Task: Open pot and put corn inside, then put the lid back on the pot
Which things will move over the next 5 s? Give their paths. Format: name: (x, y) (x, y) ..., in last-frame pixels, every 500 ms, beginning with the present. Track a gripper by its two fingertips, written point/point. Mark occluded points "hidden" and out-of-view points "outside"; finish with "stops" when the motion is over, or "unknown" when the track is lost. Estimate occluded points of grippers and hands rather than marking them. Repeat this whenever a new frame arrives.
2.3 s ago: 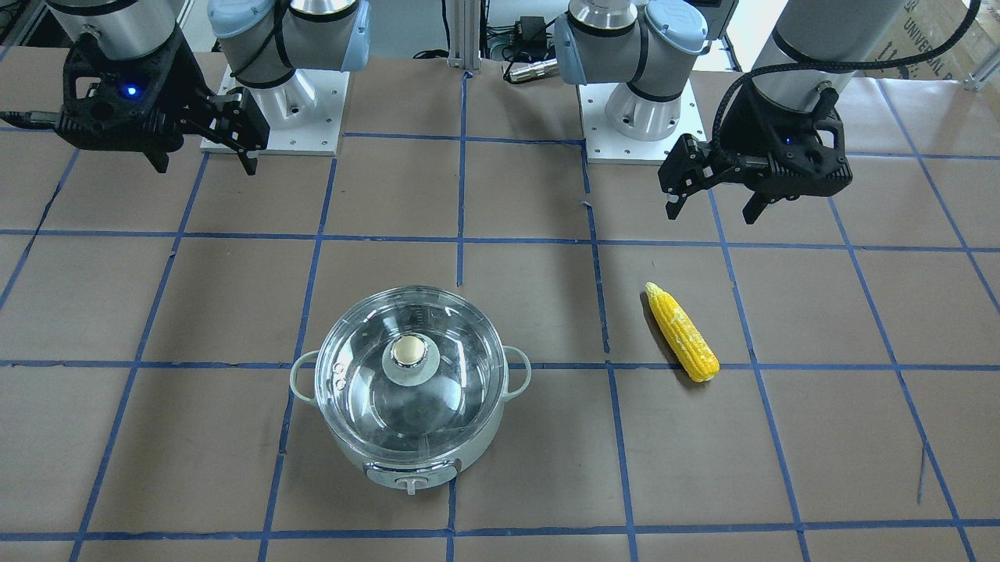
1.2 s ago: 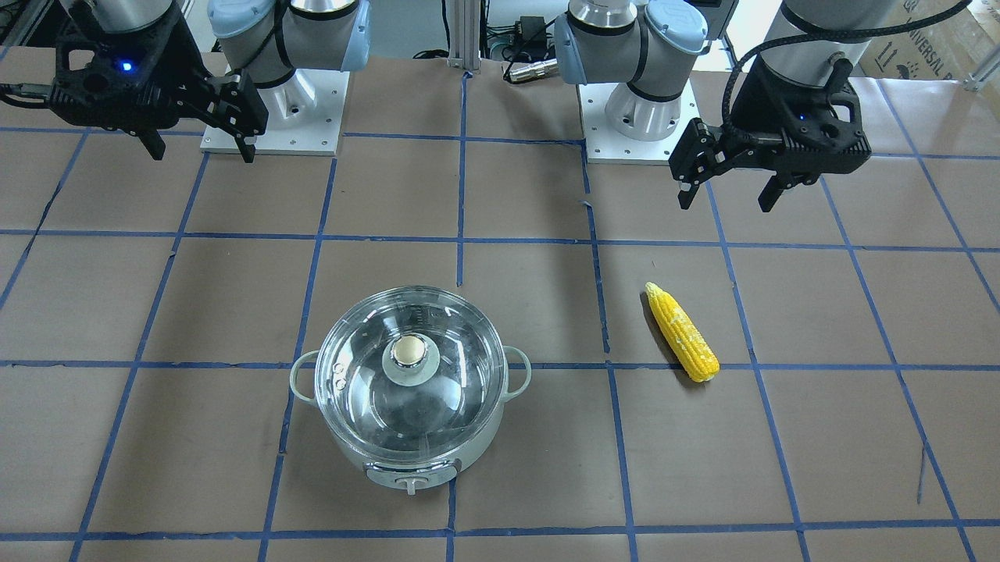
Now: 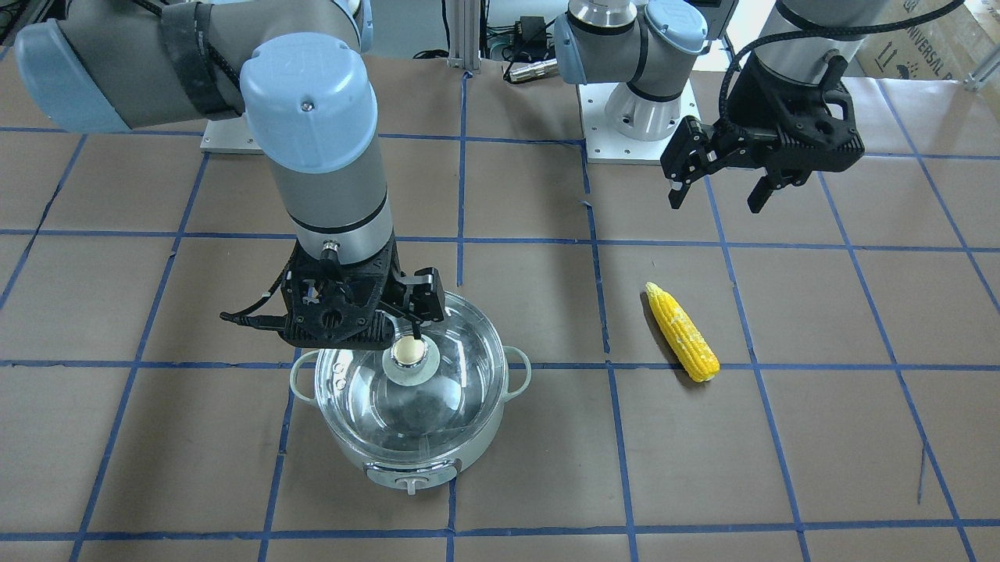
glass pot lid: (409, 370) (409, 370) (409, 370) (409, 370) (408, 371) (406, 371) (367, 346) (318, 313) (269, 281) (240, 213) (220, 149)
robot's left gripper: (748, 208)/(676, 205) (750, 210)/(677, 206) (742, 234)/(669, 227) (738, 231)/(665, 223) (745, 276)/(672, 267) (772, 337)/(704, 330) (781, 343)/(723, 341) (773, 345)/(718, 344) (786, 343)/(732, 351) (778, 335)/(727, 351) (770, 347)/(719, 361)
robot's right gripper: (412, 332)/(332, 328) (422, 352)/(346, 346) (434, 360)/(362, 356) (432, 363)/(364, 359) (430, 360)/(365, 358) (422, 365)/(376, 363) (418, 367)/(379, 365) (406, 345)/(363, 344) (309, 272)/(258, 271) (209, 163)/(156, 161) (234, 121)/(187, 119)

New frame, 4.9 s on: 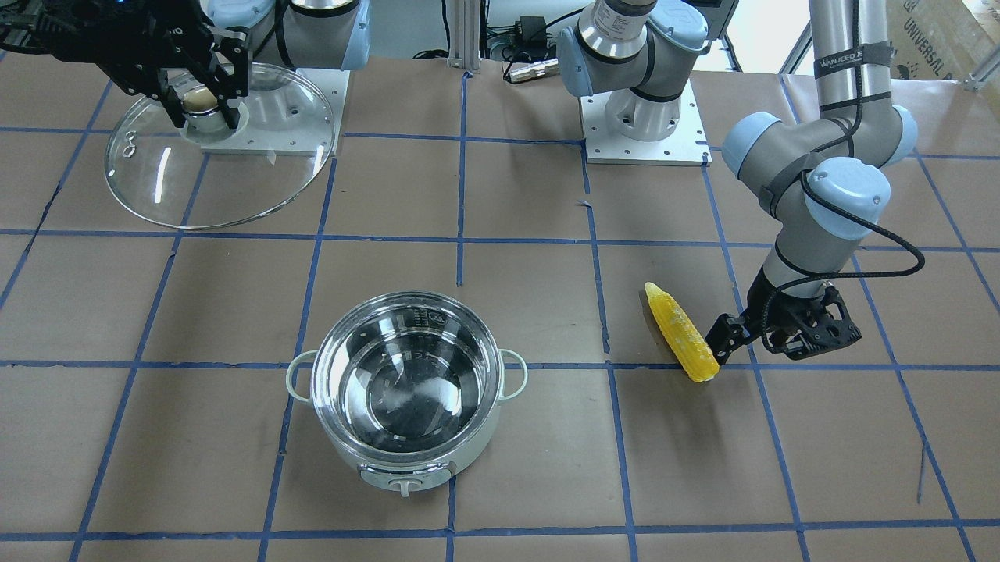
glass pot lid: (220, 145) (216, 174) (210, 202) (185, 223) (191, 215) (198, 206) (210, 201) (218, 200) (218, 199) (212, 199) (200, 202)
yellow corn cob: (681, 333) (681, 333) (681, 333) (681, 333) (683, 333) (685, 333) (687, 321) (654, 301) (571, 287) (507, 291) (463, 314)
robot's left gripper: (771, 345)/(720, 359) (752, 348)/(703, 363) (734, 344)/(686, 360) (726, 341)/(680, 356) (721, 338)/(675, 354) (709, 339)/(676, 352) (710, 337)/(697, 343) (678, 308)/(669, 313) (585, 285)/(576, 292) (521, 298)/(512, 305) (472, 328)/(463, 337)
robot's right gripper: (230, 121)/(182, 119) (235, 127)/(189, 125) (217, 184)/(171, 181) (193, 201)/(145, 198) (200, 192)/(153, 189) (203, 182)/(156, 179) (219, 178)/(172, 176) (232, 177)/(185, 175) (230, 177)/(183, 174) (227, 178)/(179, 175) (214, 179)/(165, 175)

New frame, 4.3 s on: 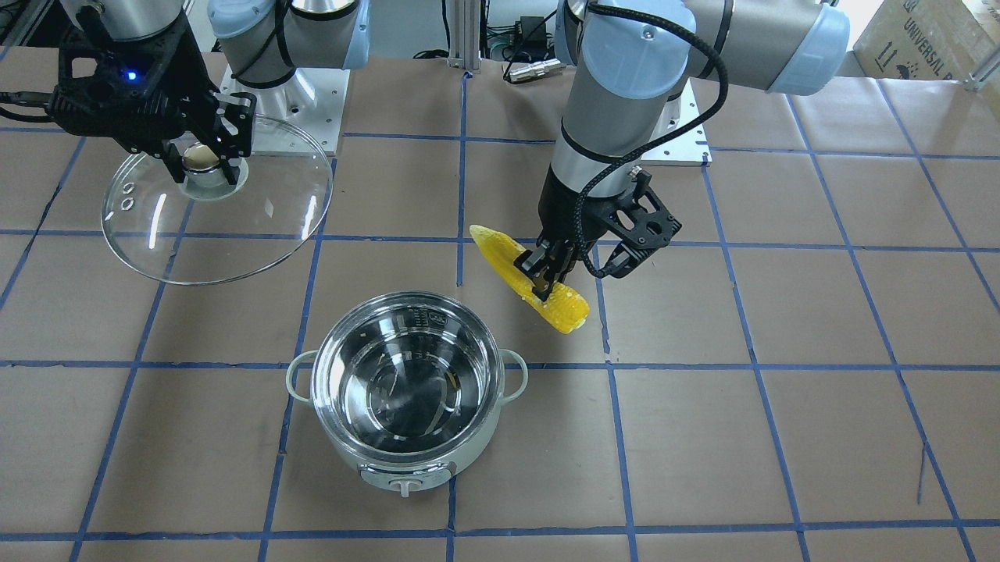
glass pot lid: (217, 198) (206, 201) (195, 203) (195, 208) (207, 222) (282, 283) (338, 331) (377, 369) (396, 383) stops
yellow corn cob: (530, 279) (485, 302) (442, 326) (422, 365) (405, 398) stops
robot's left gripper: (551, 289)/(542, 296) (489, 312)/(480, 320) (472, 329)/(456, 345) (497, 313)/(453, 353) (589, 335)/(525, 352) (688, 292)/(614, 289) (739, 213)/(663, 208) (738, 167)/(663, 162) (728, 171)/(655, 166) stops
robot's right gripper: (230, 176)/(182, 174) (220, 179)/(171, 175) (210, 179)/(160, 175) (204, 184)/(155, 180) (212, 195)/(163, 192) (293, 257)/(247, 257) (370, 324)/(327, 326) (401, 359)/(358, 363) (419, 372)/(378, 377) stops

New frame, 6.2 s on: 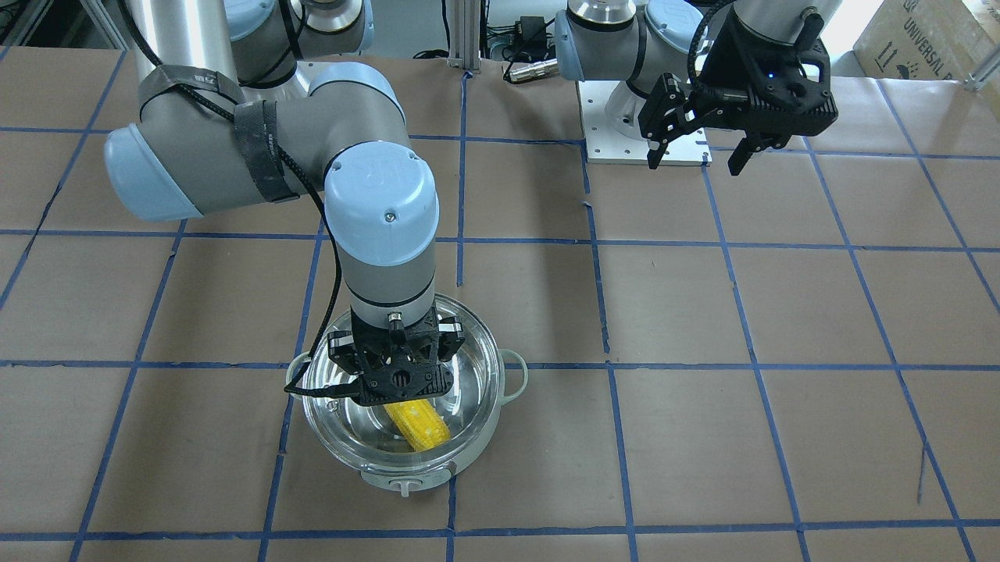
robot's right gripper: (417, 372)/(378, 377) (419, 373)/(379, 377) (419, 372)/(379, 376) (420, 367)/(381, 372) (420, 367)/(381, 371) (420, 365)/(381, 370) (419, 362)/(380, 367) (422, 364)/(376, 369) (417, 369)/(362, 375) (304, 354)/(213, 356) (218, 204)/(128, 201)

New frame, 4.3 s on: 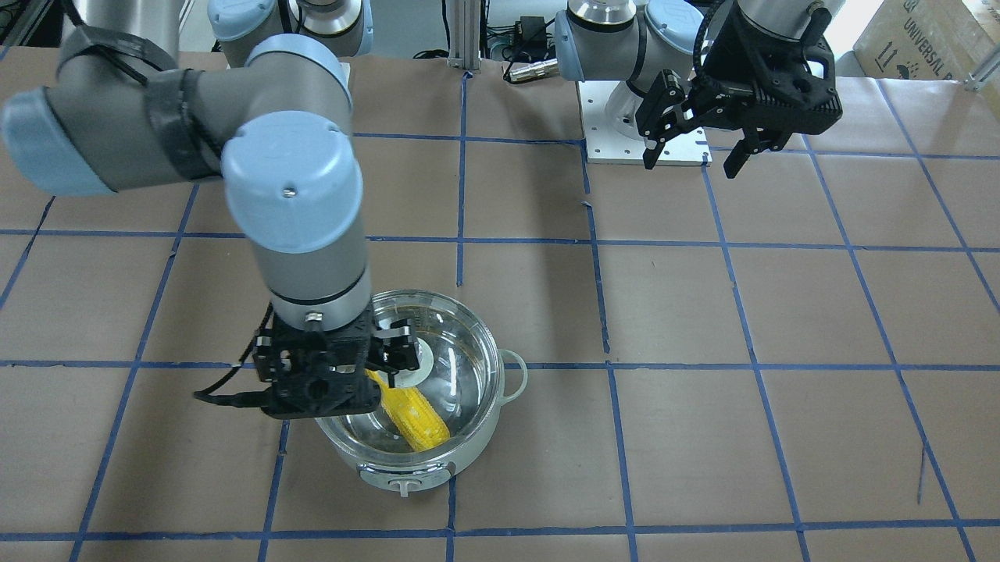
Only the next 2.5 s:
robot's right gripper: (383, 379)/(306, 384) (227, 288)/(131, 288) (229, 161)/(143, 158) (231, 155)/(145, 151) (224, 170)/(138, 166) (223, 181)/(136, 177)

